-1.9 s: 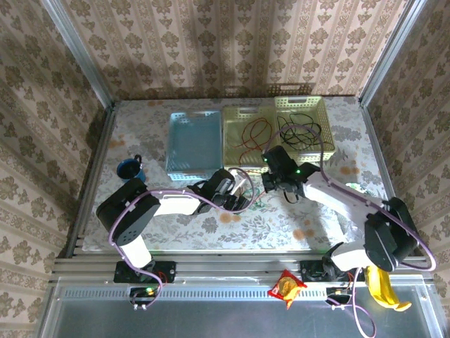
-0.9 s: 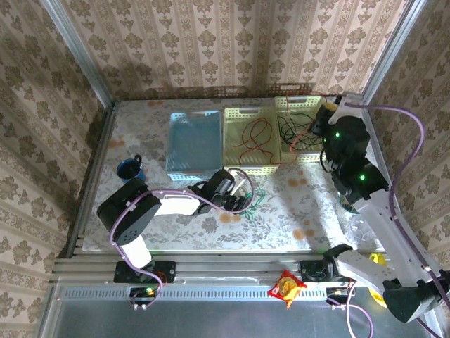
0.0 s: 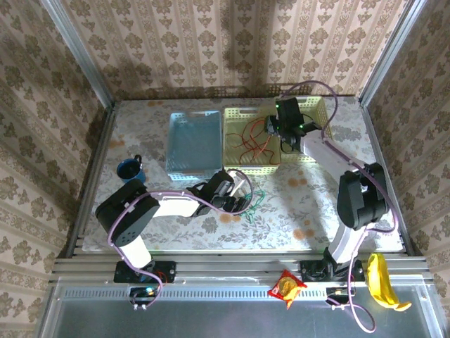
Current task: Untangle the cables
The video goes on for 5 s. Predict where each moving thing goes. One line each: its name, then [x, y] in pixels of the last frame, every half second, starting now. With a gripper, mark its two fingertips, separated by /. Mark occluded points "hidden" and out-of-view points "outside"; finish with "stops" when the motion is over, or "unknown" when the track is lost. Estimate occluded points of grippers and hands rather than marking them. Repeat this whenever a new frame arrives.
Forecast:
green cable: [251, 201] [251, 201] [251, 202] [251, 203] [250, 204] [250, 203] [251, 202] [253, 200] [254, 200] [252, 190] [248, 181]
green cable: [253, 203] [253, 203] [253, 204] [253, 206] [253, 207] [253, 206] [254, 205] [256, 204] [259, 203] [261, 194] [262, 187]
green cable: [250, 211] [251, 211] [252, 211] [254, 212] [255, 213] [255, 213] [255, 212] [256, 211] [267, 204] [269, 199] [270, 195]
robot's left gripper: [229, 190]/[245, 202] [227, 190]/[243, 202] [228, 189]/[244, 201] [229, 188]/[245, 200] [228, 189]/[244, 201] [226, 188]/[242, 198] [229, 178]/[244, 191] [240, 187]/[250, 200] [244, 194]/[244, 194] [243, 189]/[244, 189] [230, 175]/[231, 176]
robot's right gripper: [270, 122]/[278, 123] [273, 141]/[286, 142] [261, 198]/[273, 195] [260, 204]/[270, 201] [268, 200]/[269, 199] [265, 193]/[273, 190] [265, 191]/[274, 188] [269, 186]/[278, 185] [256, 195]/[266, 193] [257, 197]/[266, 194] [267, 193]/[270, 193]

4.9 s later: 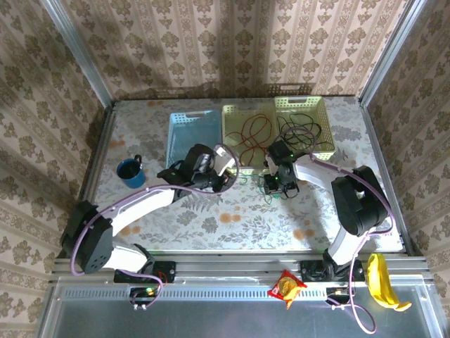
green cable: [251, 182] [238, 176] [230, 164] [216, 147] [191, 124] [165, 102] [184, 130] [193, 135] [193, 140] [192, 145] [191, 146]
green cable: [264, 187] [255, 186] [252, 182] [252, 178] [253, 173] [254, 168] [251, 168] [249, 171] stops
robot's left gripper: [234, 177]/[234, 177] [211, 169]/[211, 169] [198, 147]/[199, 147] [195, 142]/[196, 142] [177, 131]/[177, 131] [136, 107]/[136, 107] [158, 125]/[159, 125] [170, 137]/[170, 137] [171, 140]/[192, 131] [223, 150]/[240, 155] [241, 154]/[251, 159]
robot's right gripper: [269, 193]/[273, 192] [259, 193]/[263, 192] [267, 193]/[275, 193] [269, 193]/[276, 193] [272, 193]/[273, 193] [272, 193]/[273, 193] [270, 195]/[271, 195] [269, 199]/[270, 199] [270, 196]/[270, 196] [268, 194]/[269, 194] [265, 184]/[265, 184]

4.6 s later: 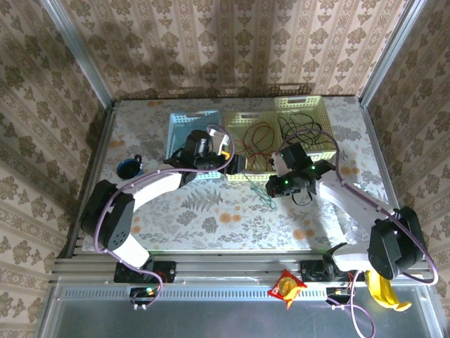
green cable: [248, 173] [247, 169] [234, 160] [188, 133] [192, 153] stops
green cable: [264, 198] [264, 198] [264, 198] [264, 198] [264, 198] [265, 196] [260, 189] [256, 182] [252, 178] [248, 173] [230, 165]
robot's left gripper: [229, 155]/[245, 161] [242, 154]/[252, 158] [241, 152]/[241, 152] [189, 126]/[189, 126] [180, 137]/[200, 136] [192, 130]/[214, 132] [219, 147]/[234, 151] [245, 160]/[256, 167] [257, 157]/[258, 158] [242, 136]/[243, 136] [195, 135]/[195, 135]
robot's right gripper: [268, 191]/[268, 191] [263, 180]/[264, 180] [256, 172]/[266, 172] [264, 169]/[277, 169] [266, 199]/[279, 196] [273, 205]/[274, 205] [265, 198]/[266, 198] [256, 193]/[257, 193] [251, 187]/[252, 187] [251, 188]/[251, 188] [226, 165]/[227, 165]

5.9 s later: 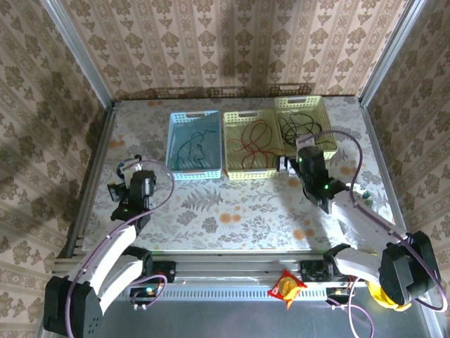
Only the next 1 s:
robot's left gripper: [115, 182]/[142, 174] [123, 179]/[149, 174] [129, 162]/[154, 160]
robot's right gripper: [282, 154]/[308, 152] [294, 161]/[320, 160] [305, 157]/[329, 158]

